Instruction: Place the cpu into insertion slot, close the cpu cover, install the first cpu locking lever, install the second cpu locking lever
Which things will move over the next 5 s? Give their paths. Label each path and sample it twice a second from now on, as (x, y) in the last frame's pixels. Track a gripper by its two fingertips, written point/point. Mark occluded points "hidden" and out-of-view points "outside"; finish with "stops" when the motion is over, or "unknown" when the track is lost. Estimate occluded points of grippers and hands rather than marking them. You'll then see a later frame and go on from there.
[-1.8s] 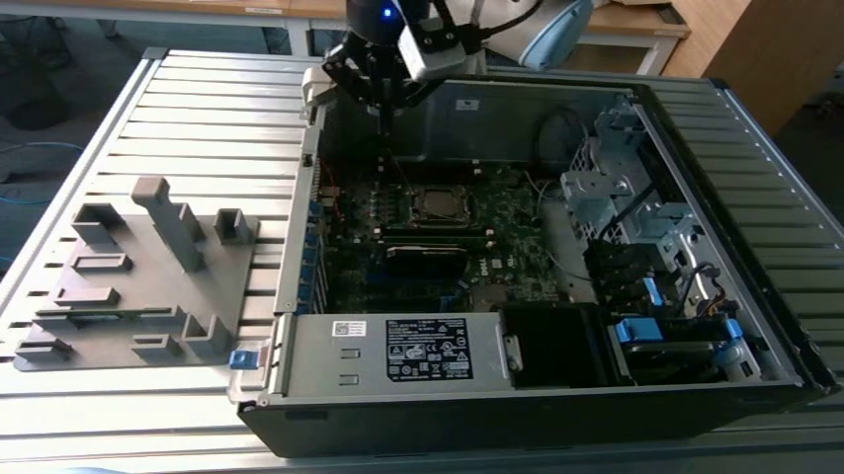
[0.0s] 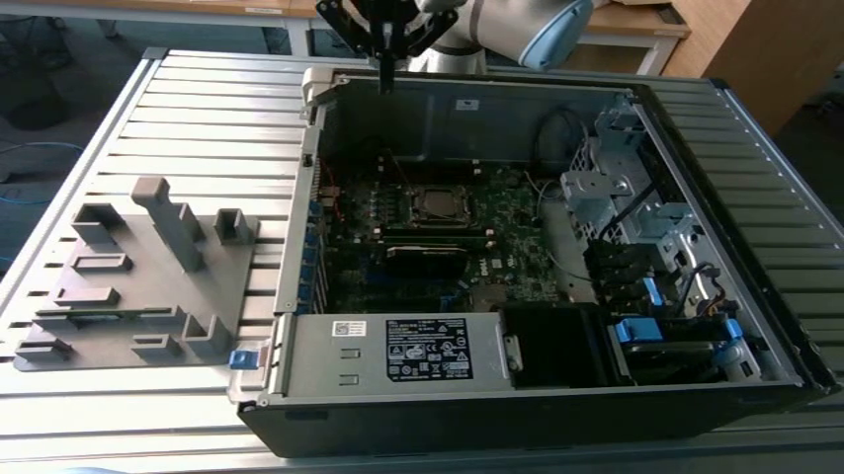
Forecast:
gripper: (391, 102)/(391, 102) (391, 89)/(391, 89) (391, 74)/(391, 74) (391, 61)/(390, 61) (391, 46)/(390, 46) (391, 30)/(390, 30) (390, 12)/(390, 12) outside stops

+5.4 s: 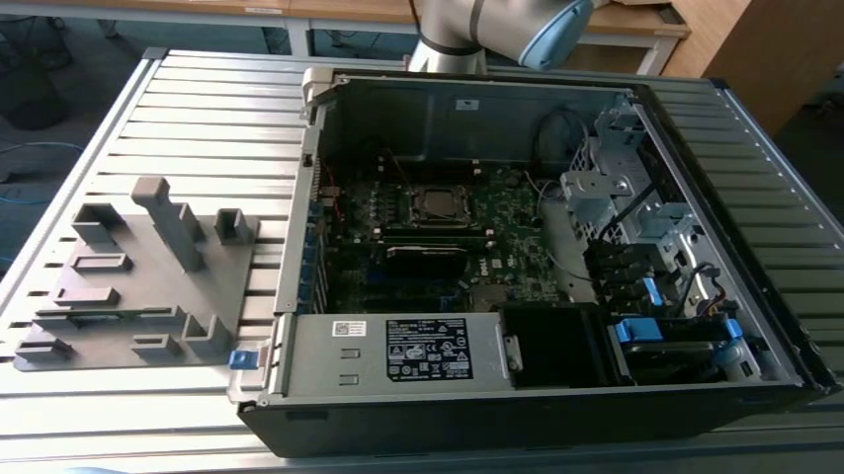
gripper: (389, 1)/(388, 1) (389, 10)/(388, 10) (389, 20)/(388, 20) (389, 23)/(388, 23) (389, 26)/(388, 26) (388, 35)/(388, 35) (386, 44)/(385, 44) (385, 48)/(385, 48) (385, 50)/(385, 50) (385, 57)/(385, 57) (385, 58)/(385, 58)

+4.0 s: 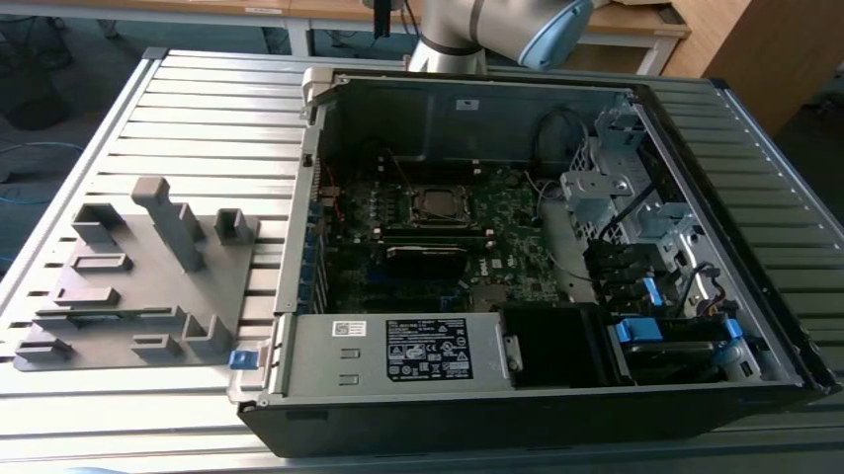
gripper: (385, 50)/(385, 50) (385, 57)/(385, 57) (385, 58)/(385, 58) (385, 62)/(385, 62) (385, 70)/(385, 70) (385, 78)/(385, 78) (385, 85)/(385, 85) (385, 91)/(384, 91) (385, 92)/(384, 92) (385, 93)/(384, 93) (385, 100)/(384, 100)

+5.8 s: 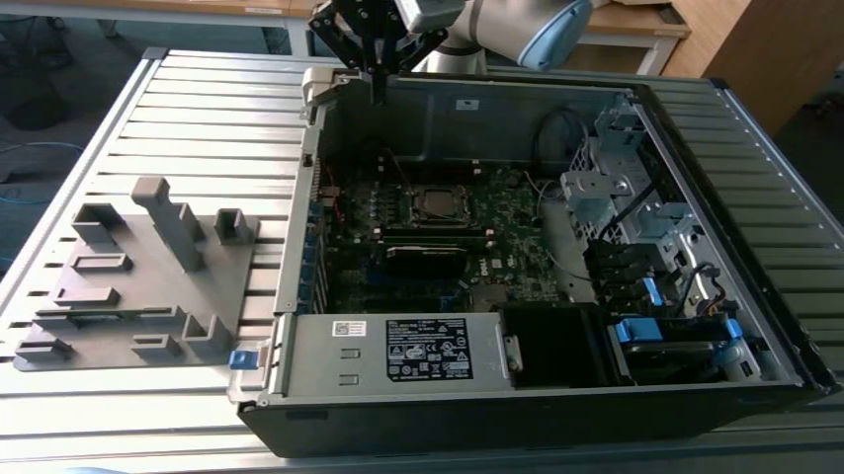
gripper: (385, 112)/(384, 112) (385, 115)/(384, 115) (385, 119)/(384, 119) (385, 124)/(384, 124) (385, 128)/(384, 128) (385, 129)/(384, 129) (385, 130)/(384, 130) (385, 136)/(384, 136) (384, 141)/(384, 141) (383, 147)/(382, 147) (382, 150)/(381, 150)

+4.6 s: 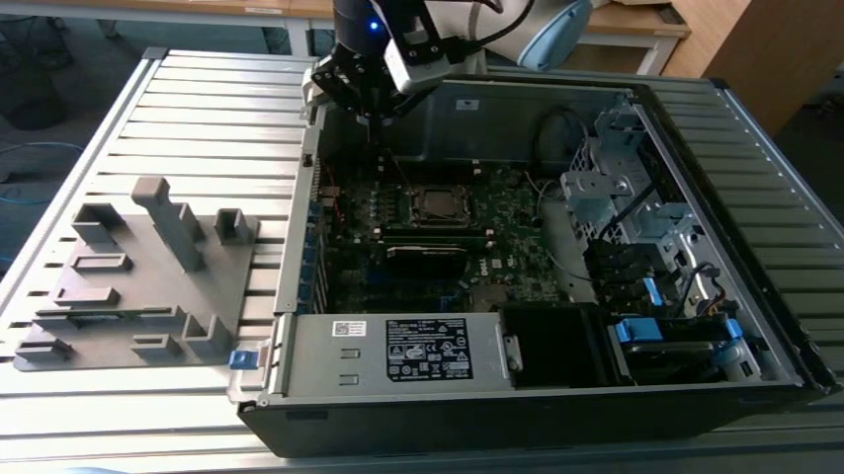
gripper: (382, 148)/(382, 148) (382, 150)/(381, 150) (382, 146)/(381, 146) (382, 148)/(381, 148) (382, 154)/(381, 154) (382, 152)/(381, 152) (382, 154)/(381, 154) (382, 159)/(381, 159) (383, 163)/(382, 163) (386, 164)/(386, 164) (387, 168)/(387, 168)

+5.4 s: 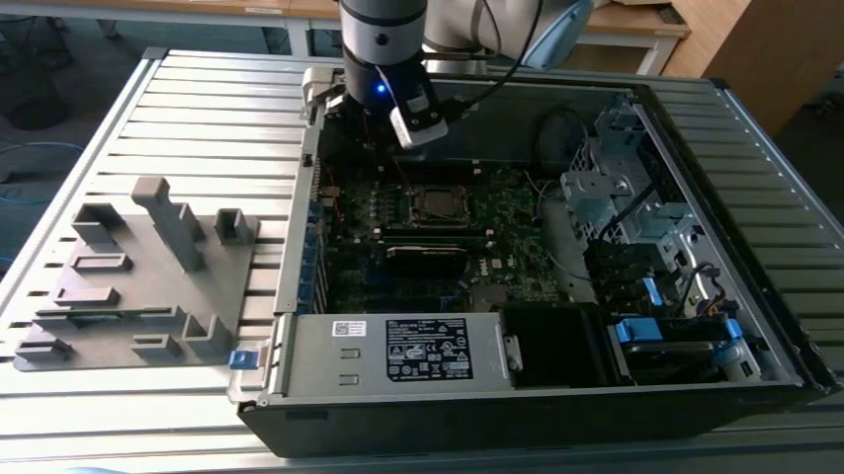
metal CPU locking lever: (397, 163) (397, 163) (397, 163) (397, 163) (397, 163) (398, 163) (401, 163) (409, 166) (417, 169) (426, 171) (434, 174)
gripper: (387, 165)/(387, 165) (387, 163)/(386, 163) (386, 165)/(386, 165) (386, 163)/(386, 163) (386, 162)/(386, 162) (387, 161)/(387, 161) (392, 161)/(391, 161) (399, 161)/(398, 161) (407, 160)/(406, 160) (413, 161)/(413, 161) (417, 161)/(416, 161)

